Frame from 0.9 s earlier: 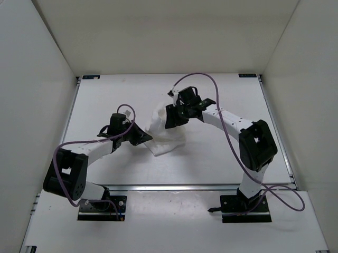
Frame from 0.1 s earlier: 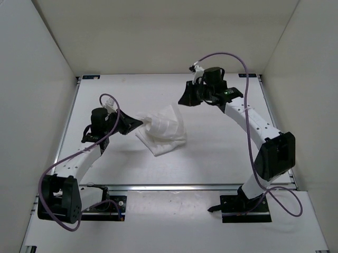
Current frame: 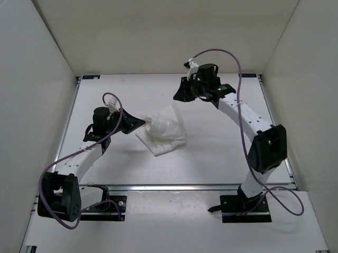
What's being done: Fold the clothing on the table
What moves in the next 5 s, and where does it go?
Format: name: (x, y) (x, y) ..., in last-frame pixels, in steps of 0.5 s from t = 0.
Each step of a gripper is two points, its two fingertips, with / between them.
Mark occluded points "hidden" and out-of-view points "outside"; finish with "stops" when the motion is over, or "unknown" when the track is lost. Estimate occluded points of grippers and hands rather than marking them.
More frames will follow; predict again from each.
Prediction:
white cloth garment: (163, 131) (164, 135) (164, 139) (164, 142) stops
robot's left gripper: (145, 121)/(145, 121) (142, 123)/(142, 123) (153, 133)/(153, 133) (171, 141)/(171, 141) (172, 159)/(172, 159) (168, 167)/(168, 167) (151, 135)/(153, 133) (150, 152)/(150, 152) (149, 153)/(149, 153) (133, 134)/(144, 130) (122, 123)/(139, 120)
robot's right gripper: (173, 100)/(173, 100) (162, 141)/(162, 141) (167, 138)/(167, 138) (174, 120)/(174, 120) (172, 140)/(172, 140) (178, 139)/(178, 139) (181, 112)/(182, 112) (169, 121)/(169, 121) (167, 135)/(167, 135) (182, 106)/(184, 106) (203, 112)/(219, 112)

